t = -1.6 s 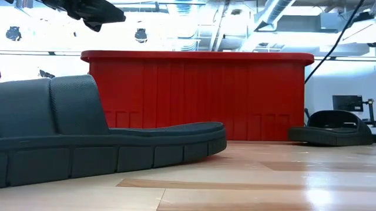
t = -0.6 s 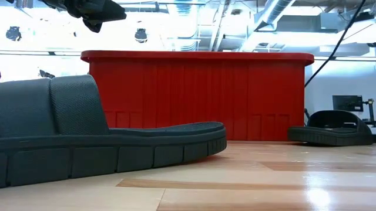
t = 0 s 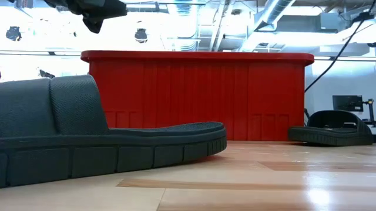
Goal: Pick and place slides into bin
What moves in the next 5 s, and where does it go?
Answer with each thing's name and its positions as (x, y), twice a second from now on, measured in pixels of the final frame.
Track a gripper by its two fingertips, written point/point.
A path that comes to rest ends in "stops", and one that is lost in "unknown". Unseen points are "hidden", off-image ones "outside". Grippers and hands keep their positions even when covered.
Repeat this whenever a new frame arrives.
robot's left gripper: (126, 13)/(124, 9) outside outside outside outside outside outside outside outside outside outside

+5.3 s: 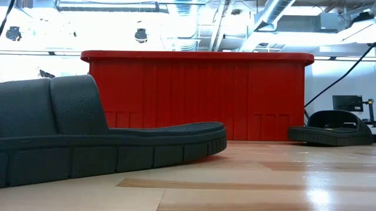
black slide sandal: hidden hidden hidden hidden hidden hidden (256, 0) hidden (172, 9) (152, 29) (152, 47)
robot's left gripper: outside outside outside outside outside outside outside outside outside (135, 28)/(135, 29) (135, 41)/(135, 42)

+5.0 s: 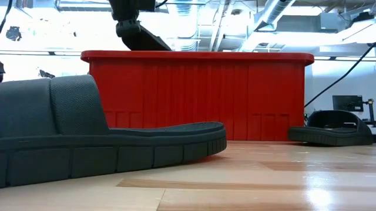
robot's left gripper: (135, 41)/(135, 42) (135, 41)/(135, 43) (133, 42)/(133, 44) (132, 43)/(132, 44) (130, 43)/(130, 45) (129, 47)/(129, 48) (124, 56)/(124, 57) (127, 70)/(126, 71) (130, 68)/(130, 69) (130, 71)/(130, 72) (128, 74)/(128, 76)

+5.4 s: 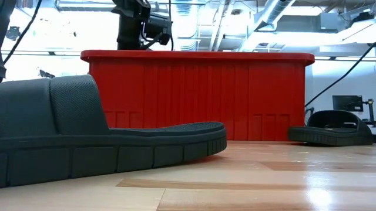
robot's left gripper: (123, 82)/(123, 83) (123, 86)/(123, 87) (124, 84)/(123, 88) (124, 87)/(122, 90) (124, 87)/(120, 92) (125, 88)/(119, 92) (128, 85)/(123, 88) (124, 88)/(119, 89) (125, 87)/(120, 88) (139, 65)/(136, 66) (134, 65)/(130, 65)

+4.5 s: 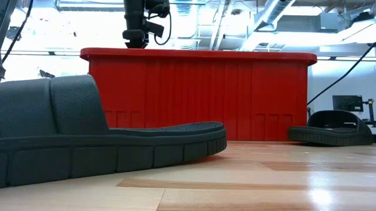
robot's left gripper: (139, 65)/(136, 66) (134, 65)/(130, 65) (150, 47)/(149, 44) outside (154, 2)/outside (142, 11)/outside (129, 15)/(123, 3) (124, 18)/(117, 6) (121, 17)/(112, 5) stops

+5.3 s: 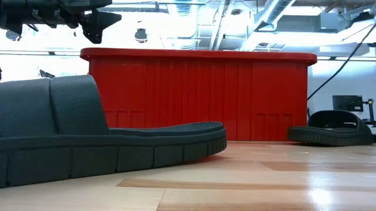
black slide sandal: (88, 136) (88, 136) (88, 136) (88, 136) (88, 136) (89, 136) (93, 137) (97, 137) hidden hidden hidden
robot's left gripper: (121, 16)/(112, 4) (121, 16)/(112, 3) (121, 17)/(112, 3) (121, 17)/(112, 3) (121, 16)/(112, 3) (117, 9)/outside (117, 10)/outside (117, 10)/outside (116, 12)/outside stops
robot's right gripper: outside (212, 17)/(212, 22) (227, 64)/(228, 72) (208, 59)/(216, 86) (201, 100)/(215, 118) (198, 107)/(213, 124) (199, 151)/(214, 162) (209, 142)/(212, 144) (229, 113)/(230, 116) (240, 23)/(242, 25) outside

